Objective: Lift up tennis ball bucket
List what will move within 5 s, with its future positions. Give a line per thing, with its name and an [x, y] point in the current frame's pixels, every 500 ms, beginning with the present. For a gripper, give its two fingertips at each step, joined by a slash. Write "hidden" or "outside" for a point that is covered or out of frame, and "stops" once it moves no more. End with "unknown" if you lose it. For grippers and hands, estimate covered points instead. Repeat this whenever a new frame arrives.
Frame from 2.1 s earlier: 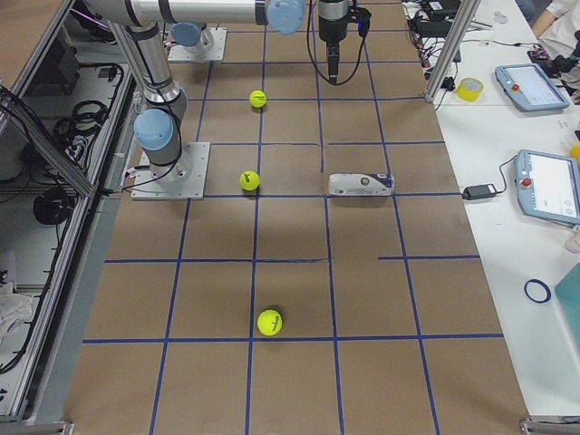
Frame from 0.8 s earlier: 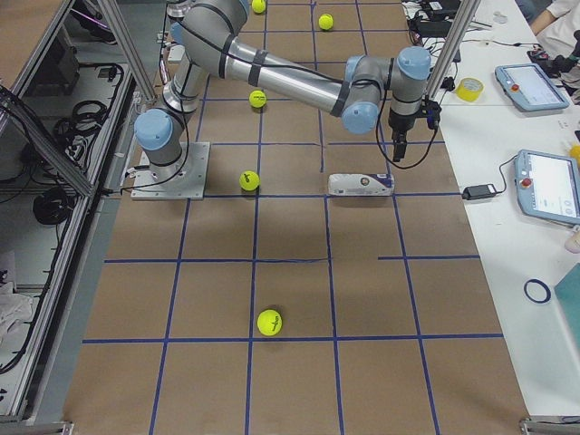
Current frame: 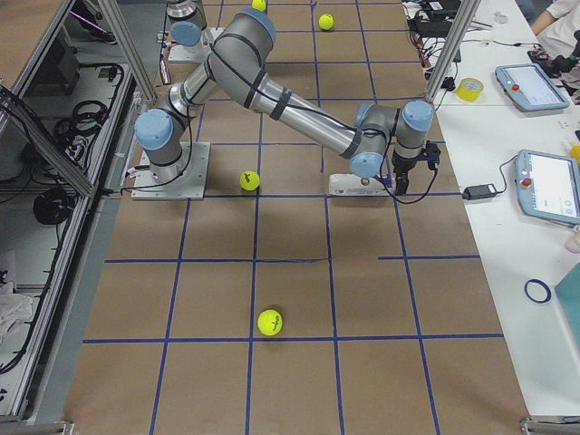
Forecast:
white tennis ball can: [361, 185] [361, 185] [361, 184] [363, 179] [362, 165] [350, 111] [339, 81] [331, 76] [329, 78] stops
robot's right gripper: [397, 173]/[398, 194] [392, 172]/[395, 194] [386, 176]/[389, 196] [390, 177]/[393, 194] [390, 140]/[397, 155] [364, 82]/[380, 90] [333, 54]/[351, 52] [321, 57]/[337, 53] [319, 58]/[338, 55] [337, 52]/[358, 53] [347, 59]/[369, 67]

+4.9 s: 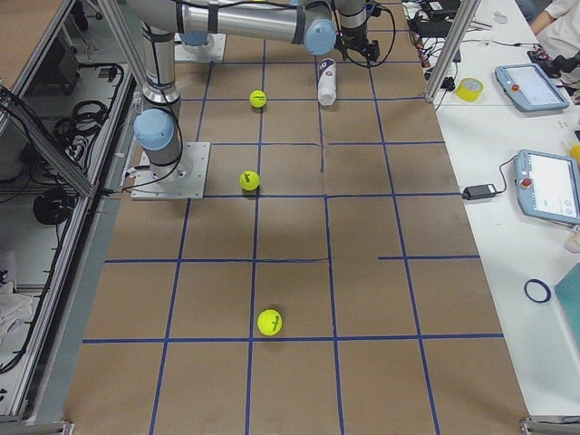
white tennis ball can: [327, 82] [328, 82] [328, 82] [329, 82] [329, 82] [329, 82] [330, 81] [332, 79] [342, 63] [354, 48] [354, 46]
robot's left gripper: outside [335, 16]/[340, 19] [343, 41]/[348, 42] [341, 55]/[347, 54] [339, 62]/[345, 60] [335, 64]/[341, 63] [330, 70]/[335, 69] [338, 65]/[339, 65] [360, 41]/[361, 41] [366, 32]/[367, 32] [356, 42]/[356, 42]
robot's right gripper: [347, 59]/[369, 67] [343, 56]/[361, 69] [329, 52]/[338, 69] [322, 52]/[324, 69] stops

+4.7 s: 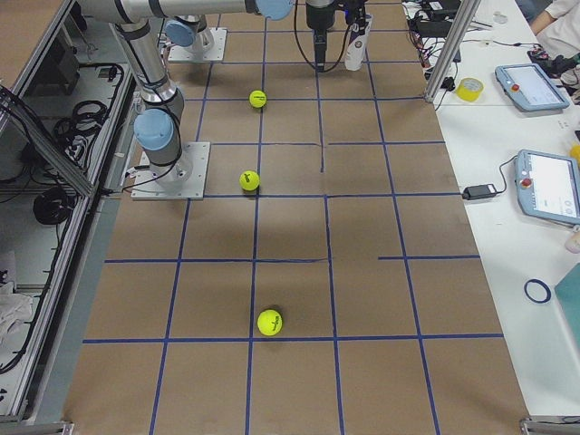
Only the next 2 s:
white tennis ball can: [358, 43] [352, 47] [346, 52] stops
robot's left gripper: [363, 35]/[363, 35] [354, 44]/[354, 44] [354, 41]/[353, 47] [350, 20]/[347, 33] outside

